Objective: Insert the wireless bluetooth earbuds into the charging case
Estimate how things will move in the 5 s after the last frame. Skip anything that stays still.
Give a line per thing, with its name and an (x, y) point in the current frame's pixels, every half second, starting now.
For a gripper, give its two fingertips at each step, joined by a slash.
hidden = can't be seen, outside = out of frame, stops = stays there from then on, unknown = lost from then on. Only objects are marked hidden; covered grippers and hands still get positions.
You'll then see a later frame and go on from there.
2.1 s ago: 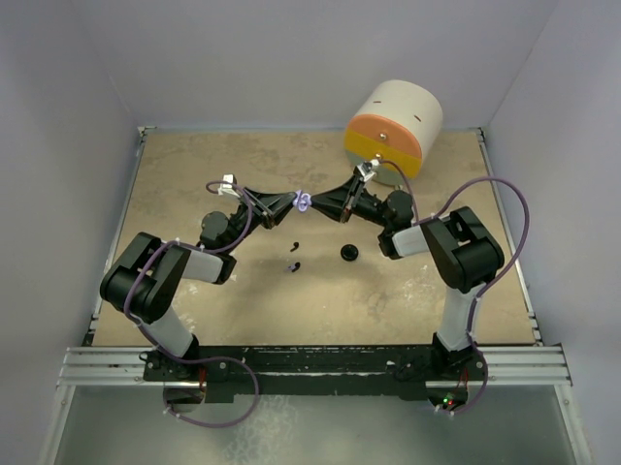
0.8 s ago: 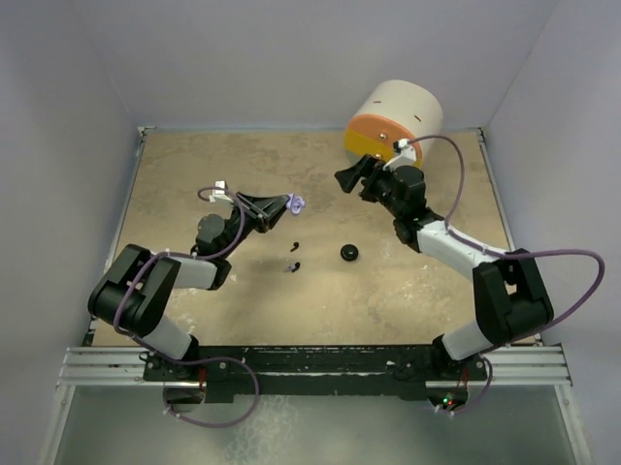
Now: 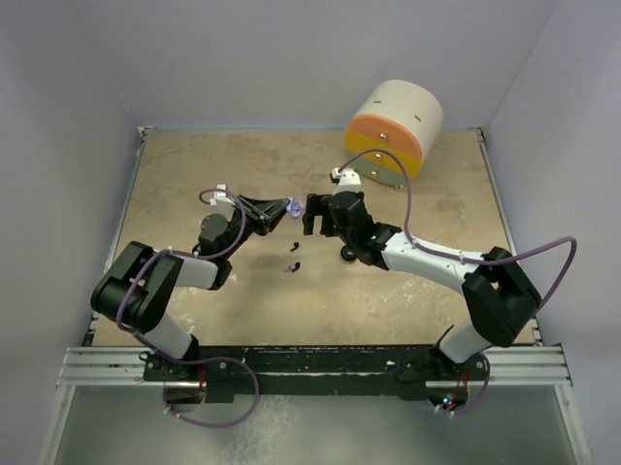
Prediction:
purple charging case: (295, 207) (294, 206) (291, 218) (270, 203) (255, 223) (250, 229) stops
robot's left gripper: (288, 204)/(288, 200) (289, 204)/(289, 200) (287, 215)/(287, 211) (264, 201)/(263, 198) (242, 219)/(242, 216) (244, 226)/(244, 222) (242, 225)/(242, 221) stops
robot's right gripper: (305, 217)/(337, 214) (301, 213)/(333, 211) (302, 200)/(334, 199) (301, 243)/(329, 237) (268, 285)/(294, 275) (259, 299)/(286, 291) (263, 282)/(290, 277) (265, 272)/(292, 269) (267, 270)/(294, 267) (258, 270)/(286, 264) (264, 279)/(292, 272)

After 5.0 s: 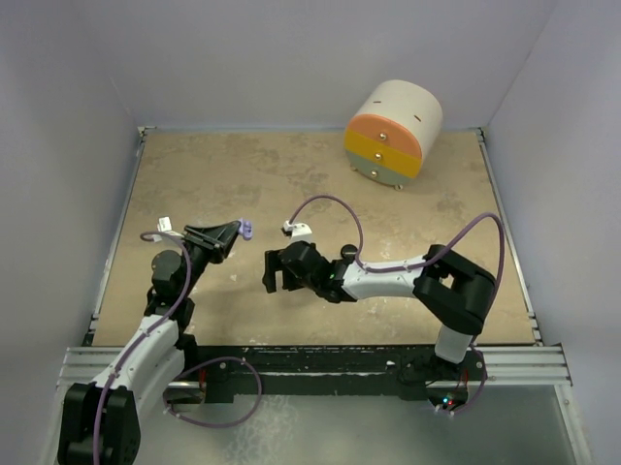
purple charging case: (245, 229) (245, 230) (244, 229) (242, 229) (236, 227) stops
robot's left gripper: (238, 226)/(238, 222) (238, 226)/(238, 223) (238, 227)/(238, 223) (235, 226)/(235, 222) (229, 224)/(229, 221) (223, 223)/(222, 220) stops
robot's right gripper: (264, 279)/(292, 272) (272, 271)/(299, 266) (267, 262)/(294, 257) (262, 260)/(289, 254) (259, 259)/(285, 252) (252, 268)/(279, 259) (265, 253)/(293, 245) (285, 257)/(306, 249) (286, 281)/(303, 271) (281, 278)/(295, 270) (282, 275)/(292, 270)

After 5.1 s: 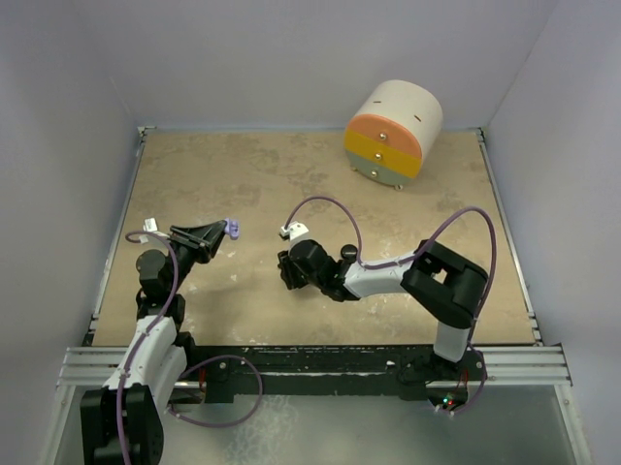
purple charging case: (232, 229) (232, 229) (232, 228) (232, 227) (239, 220) (244, 218) (244, 217) (244, 216) (244, 215) stops
purple earbud: hidden hidden hidden (291, 237) (271, 213) (255, 209) (247, 210) stops
robot's left gripper: (225, 225)/(224, 222) (225, 225)/(224, 222) (225, 225)/(224, 222) (224, 224)/(224, 221) (232, 217)/(230, 213) (236, 213)/(234, 210) (237, 214)/(235, 210) (239, 213)/(237, 210) (240, 213)/(237, 210) (240, 211)/(238, 207) (240, 208)/(238, 204)
robot's right gripper: (282, 275)/(291, 270) (279, 272)/(286, 268) (283, 271)/(284, 271) (293, 239)/(293, 239) (272, 221)/(272, 221) (254, 212)/(254, 211) (247, 210)/(247, 209) (248, 210)/(248, 209) stops

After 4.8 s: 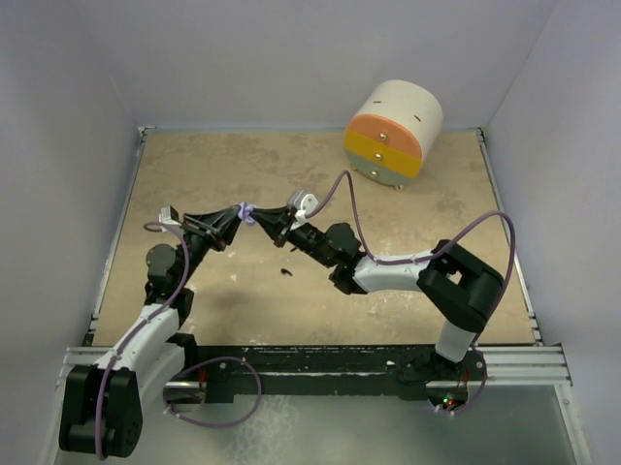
purple charging case: (246, 212) (246, 210) (246, 210) (246, 208) (245, 203) (244, 196) (250, 194) (254, 202) (257, 209) stops
purple earbud: (249, 210) (249, 209) (249, 209) (249, 209) (248, 204) (246, 197) (252, 195) (256, 203) hidden hidden hidden
robot's left gripper: (241, 210)/(238, 206) (241, 207)/(238, 204) (241, 207)/(238, 203) (241, 207)/(238, 203) (239, 202)/(237, 198) (239, 198)/(236, 195) (246, 189)/(244, 185) (249, 204)/(247, 200) (249, 211)/(248, 207) (249, 204)/(249, 200) (251, 205)/(252, 201)
robot's right gripper: (252, 210)/(252, 210) (252, 208)/(252, 208) (252, 210)/(253, 208) (252, 210)/(253, 209) (254, 211)/(256, 209) (262, 207)/(283, 194) (256, 233)/(286, 216) (249, 213)/(281, 197) (274, 201)/(308, 192) (302, 223)/(335, 220) (323, 245)/(355, 245)

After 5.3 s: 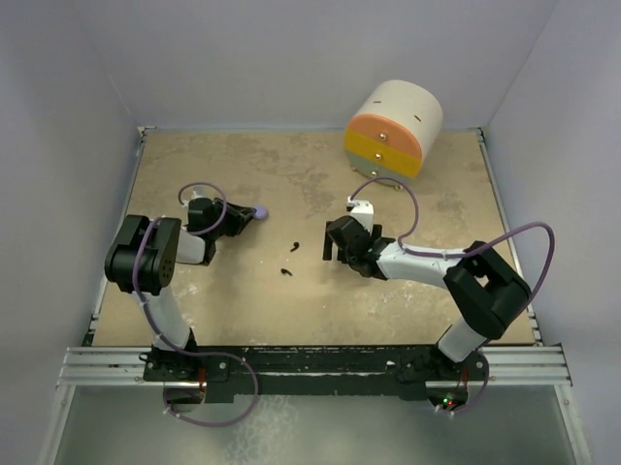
black charging case: hidden hidden hidden hidden (284, 221) (279, 227) (275, 232) (275, 232) (275, 233) (275, 234) (271, 237)
robot's left gripper: (253, 214)/(254, 210) (246, 222)/(252, 207) (230, 215)/(237, 200) (241, 227)/(248, 215) (250, 225)/(258, 215) (261, 227)/(268, 218) (268, 229)/(275, 222) (270, 228)/(273, 225) (271, 228)/(273, 225) (272, 226)/(273, 225) (267, 230)/(268, 228)
robot's right gripper: (330, 248)/(362, 250) (331, 255)/(362, 256) (334, 252)/(357, 253) (334, 248)/(346, 246) (296, 225)/(307, 215) (273, 236)/(279, 222) (270, 239)/(275, 225) (271, 241)/(276, 226) (271, 241)/(275, 227) (271, 242)/(277, 226) (276, 225)/(291, 201)

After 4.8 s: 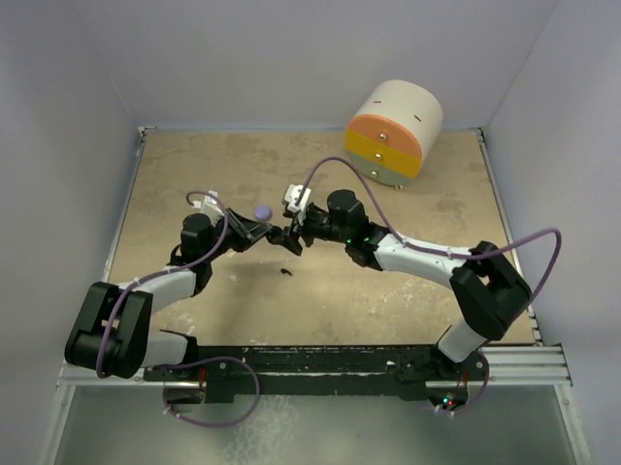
black charging case: (275, 234) (265, 239) (260, 232) (257, 229) (256, 228) (253, 228) (248, 228) stops
robot's left gripper: (269, 228)/(271, 226) (258, 233)/(258, 231) (251, 221)/(250, 219) (249, 224)/(249, 222) (248, 222)/(248, 220) (246, 221)/(245, 218) (239, 223)/(238, 221) stops
robot's right gripper: (273, 239)/(282, 216) (277, 220)/(299, 203) (270, 233)/(292, 219) (265, 225)/(289, 209) (263, 239)/(286, 225) (267, 237)/(290, 225) (275, 262)/(291, 252) (280, 272)/(291, 264) (278, 270)/(286, 264) (280, 271)/(286, 267) (282, 268)/(282, 268)

